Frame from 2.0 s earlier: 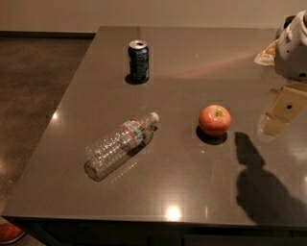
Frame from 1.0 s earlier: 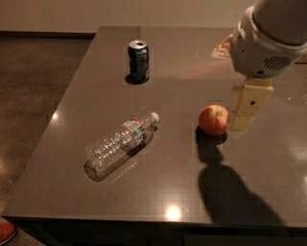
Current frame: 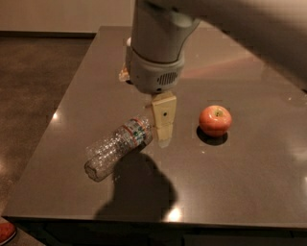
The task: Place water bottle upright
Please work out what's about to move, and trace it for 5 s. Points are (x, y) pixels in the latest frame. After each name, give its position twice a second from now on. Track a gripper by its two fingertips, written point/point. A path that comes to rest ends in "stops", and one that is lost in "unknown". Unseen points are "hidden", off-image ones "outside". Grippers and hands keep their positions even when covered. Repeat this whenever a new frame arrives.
clear plastic water bottle: (122, 141) (122, 141) (122, 141) (122, 141) (122, 140) (122, 135) (120, 122) (117, 104) (119, 93) (121, 87) (120, 85)
robot gripper: (164, 145)/(120, 78) (153, 153)/(106, 94) (152, 157)/(106, 103) (153, 158)/(109, 108) (148, 152)/(118, 117) (141, 141)/(124, 121) (138, 128)/(120, 108) (136, 108)/(116, 90) (137, 95)/(114, 78) (139, 88)/(114, 71) (138, 86)/(112, 69)

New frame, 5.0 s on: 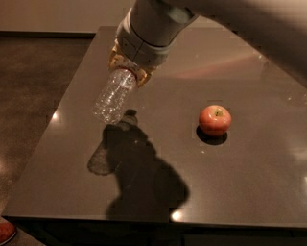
clear plastic water bottle: (120, 85) (133, 78) (144, 70) (152, 63) (155, 61) (136, 55) (127, 53) (125, 51) (125, 51) (131, 56) (140, 67)
robot gripper: (138, 86)/(112, 69) (149, 76)/(122, 65) (157, 65)/(131, 58) (162, 54)/(138, 52) (164, 47)/(141, 49) (142, 41)/(120, 44) (134, 39)/(109, 43) (132, 38)/(106, 42) (135, 37)/(107, 42) (143, 42)/(113, 48) (153, 53)/(123, 60)

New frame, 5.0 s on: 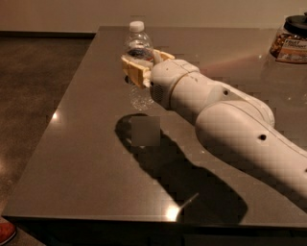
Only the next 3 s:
clear plastic water bottle: (140, 67) (145, 74) (146, 80) (147, 86) (147, 90) (148, 92) (150, 94)
robot gripper: (153, 53)/(123, 60) (158, 60)/(129, 67) (159, 66)/(131, 74) (159, 73)/(133, 80) (160, 77)/(133, 84) (161, 78)/(134, 85) (162, 78)/(135, 86)

